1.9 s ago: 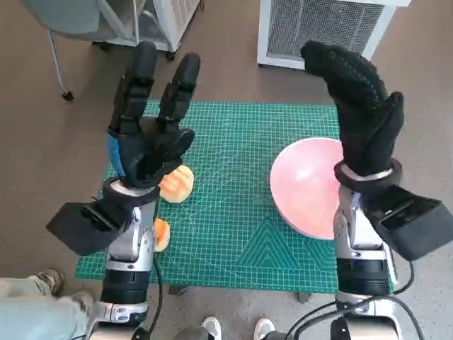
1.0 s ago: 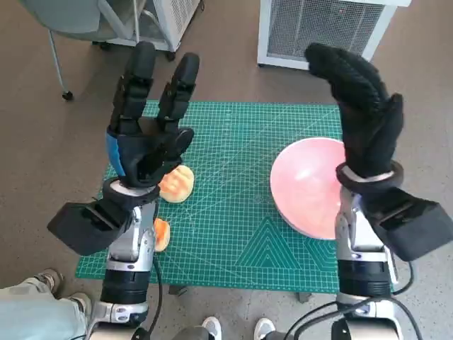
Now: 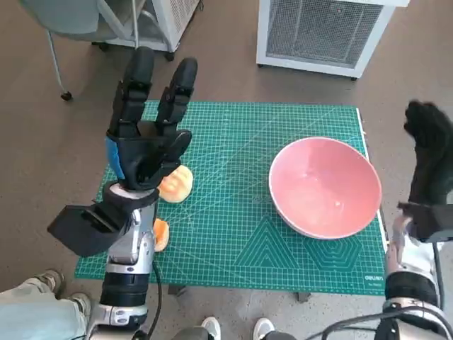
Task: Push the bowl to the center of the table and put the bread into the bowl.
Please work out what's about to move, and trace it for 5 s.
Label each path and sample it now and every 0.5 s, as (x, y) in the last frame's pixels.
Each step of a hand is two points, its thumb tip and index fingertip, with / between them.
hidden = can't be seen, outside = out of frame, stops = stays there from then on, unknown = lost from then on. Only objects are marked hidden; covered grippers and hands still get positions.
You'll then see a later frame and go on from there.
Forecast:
pink bowl: (326, 188) (326, 188) (302, 184) (284, 180) (269, 176) (255, 174) stops
hand on the left: (188, 134)/(189, 61) (187, 133)/(188, 60) (186, 133)/(188, 60) (184, 132)/(186, 60) (183, 134)/(184, 60) (181, 135)/(182, 61) (181, 136)/(183, 62) (181, 138)/(184, 64) (152, 151)/(161, 80) (114, 176)/(130, 109) (111, 218)/(135, 156)
hand on the right: (452, 138)/(411, 106) (427, 146)/(387, 132) (385, 146)/(348, 138) (361, 136)/(324, 131) (347, 120)/(312, 117) (333, 106)/(302, 103) (343, 106)/(294, 89) (352, 106)/(287, 74) (358, 115)/(283, 73) (361, 126)/(280, 78) (360, 124)/(281, 77)

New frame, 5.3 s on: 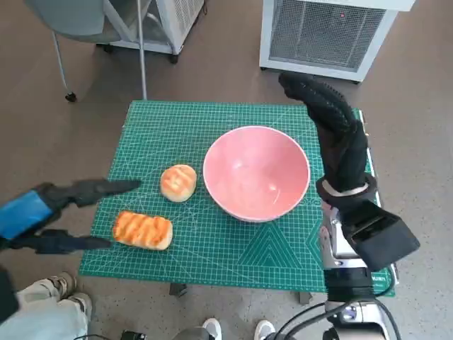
long bread loaf: (140, 232) (140, 232) (140, 229) (141, 226) (139, 224) (130, 227) (121, 229) (115, 230) stops
hand on the left: (109, 244)/(139, 183) (128, 254)/(157, 203) (139, 253)/(165, 212) (150, 252)/(174, 221) (158, 250)/(179, 228) (154, 243)/(173, 225) (150, 236)/(167, 221) (146, 230)/(160, 217) (127, 237)/(138, 191) (123, 240)/(124, 184) (125, 239)/(119, 186)

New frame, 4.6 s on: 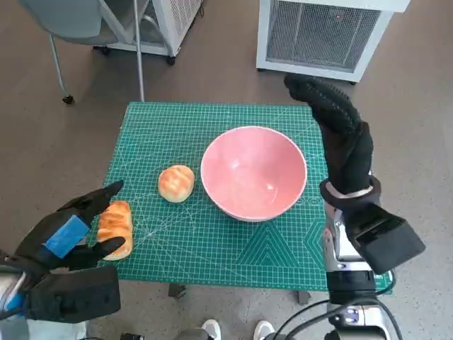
long bread loaf: (115, 230) (115, 230) (115, 230) (115, 226) (113, 226) (113, 226) (115, 225) (127, 225) (160, 216) (183, 208) (180, 213)
hand on the left: (123, 241)/(122, 183) (125, 238)/(118, 186) (128, 236)/(115, 189) (137, 226)/(115, 182) (131, 222)/(127, 187) (132, 221)/(134, 194) (136, 221)/(140, 197) (147, 221)/(152, 197) (164, 216)/(170, 190) (176, 190)/(185, 167) (186, 163)/(198, 143)
hand on the right: (365, 125)/(287, 79) (367, 124)/(289, 78) (369, 123)/(291, 77) (371, 122)/(292, 76) (375, 121)/(295, 74) stops

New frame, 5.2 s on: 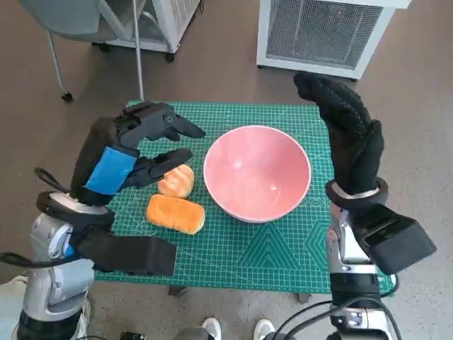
long bread loaf: (176, 214) (176, 213) (178, 213) (179, 212) (179, 212) (179, 212) (179, 211) (176, 206) (174, 201) (182, 187) (197, 166)
round bread bun: (176, 181) (176, 181) (178, 181) (179, 181) (179, 181) (179, 180) (179, 176) (179, 173) (180, 170) (186, 177) (196, 192)
hand on the left: (190, 153)/(203, 134) (189, 167)/(207, 141) (169, 219)/(194, 163) (158, 254)/(184, 179) (166, 258)/(189, 186) (172, 249)/(194, 183) (177, 235)/(200, 181) (178, 227)/(200, 184) (179, 220)/(201, 188) (188, 207)/(211, 174) (202, 192)/(227, 150)

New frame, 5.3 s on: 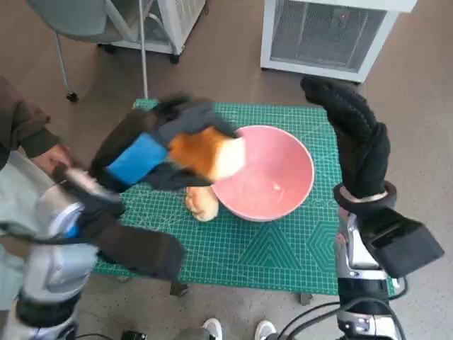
long bread loaf: (205, 154) (277, 158) (277, 171) (262, 184) (259, 187) stops
round bread bun: (202, 200) (195, 198) (194, 198) (177, 191) (170, 190) (168, 190) (168, 190) (168, 190) (167, 190) (164, 187) (165, 173)
hand on the left: (210, 182)/(236, 135) (272, 183)/(311, 148) (273, 195)/(306, 165) (265, 195)/(300, 143) (240, 190)/(268, 120) (213, 191)/(235, 121) (187, 195)/(204, 127) (161, 198)/(173, 134) (167, 205)/(177, 149) (173, 203)/(185, 160) (174, 190)/(188, 153)
hand on the right: (381, 125)/(304, 81) (383, 127)/(304, 81) (386, 126)/(308, 79) (389, 127)/(310, 79) (391, 126)/(311, 78) (388, 126)/(309, 78) (385, 127)/(306, 79) (382, 127)/(303, 80) (383, 127)/(304, 81) (386, 127)/(306, 81) (387, 127)/(307, 81)

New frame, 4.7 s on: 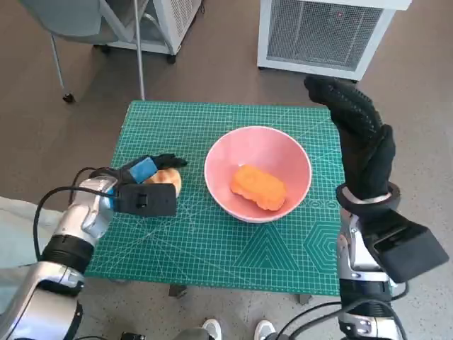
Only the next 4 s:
round bread bun: (163, 185) (166, 164) (168, 144) (240, 124) (257, 150) (258, 158) (249, 155) (264, 160) (264, 160)
hand on the left: (173, 200)/(186, 163) (176, 182)/(189, 147) (178, 164)/(192, 131) (248, 149)/(269, 115) (261, 172)/(285, 143) (267, 178)/(291, 134) (269, 171)/(290, 102) (237, 139)/(243, 47) (168, 117)/(194, 35)
hand on the right: (387, 127)/(307, 81) (387, 127)/(307, 80) (387, 126)/(307, 79) (389, 126)/(307, 81) (396, 125)/(313, 78) (401, 123)/(317, 75) (404, 120)/(319, 72) (415, 106)/(325, 55) (403, 96)/(315, 42)

